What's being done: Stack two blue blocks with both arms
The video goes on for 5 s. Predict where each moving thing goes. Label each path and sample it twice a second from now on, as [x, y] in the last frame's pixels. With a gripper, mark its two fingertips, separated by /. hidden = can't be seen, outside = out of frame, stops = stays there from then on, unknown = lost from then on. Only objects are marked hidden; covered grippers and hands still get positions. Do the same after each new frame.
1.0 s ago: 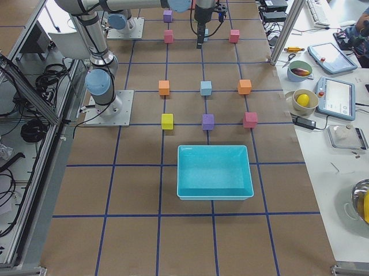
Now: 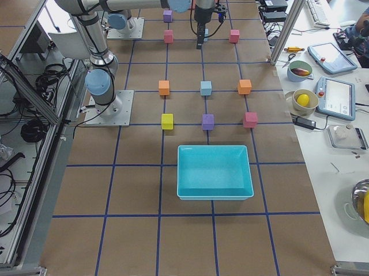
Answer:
light blue block: [206, 88] [206, 88] [206, 88] [206, 88] [206, 88] [206, 88] [205, 88] [201, 77] [197, 65] [186, 60] [179, 58]
right gripper: [199, 48]/[199, 42] [206, 57]/[206, 50] [212, 65]/[212, 58] [215, 76]/[215, 68] [212, 85]/[212, 77] [210, 89]/[210, 81] [208, 92]/[208, 85] [203, 81]/[203, 74] [198, 68]/[198, 62] [188, 63]/[188, 57] [181, 61]/[181, 55]
left gripper: outside outside outside outside outside outside [202, 30]/[202, 25] [203, 33]/[203, 28] [204, 37]/[204, 32] stops

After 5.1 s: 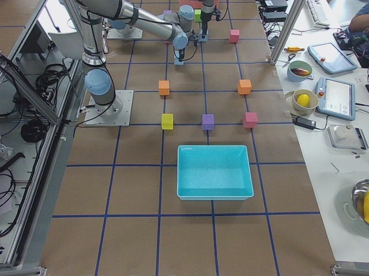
light blue block: [204, 35] [204, 35] [203, 32] [202, 26] hidden hidden [181, 46] [180, 49] [178, 50] stops
right gripper: [180, 61]/[180, 55] [179, 62]/[179, 56] [180, 62]/[180, 56] [181, 61]/[181, 54] [187, 60]/[187, 54] [195, 60]/[195, 53] [200, 59]/[200, 52] [202, 56]/[202, 49] [203, 54]/[203, 48] stops
left gripper: [204, 38]/[204, 33] [204, 38]/[204, 33] [203, 34]/[203, 30] [201, 29]/[201, 25] [195, 29]/[195, 24] [187, 32]/[187, 26] [181, 47]/[181, 42] [179, 51]/[180, 46] [177, 53]/[178, 47] [176, 53]/[176, 48] outside

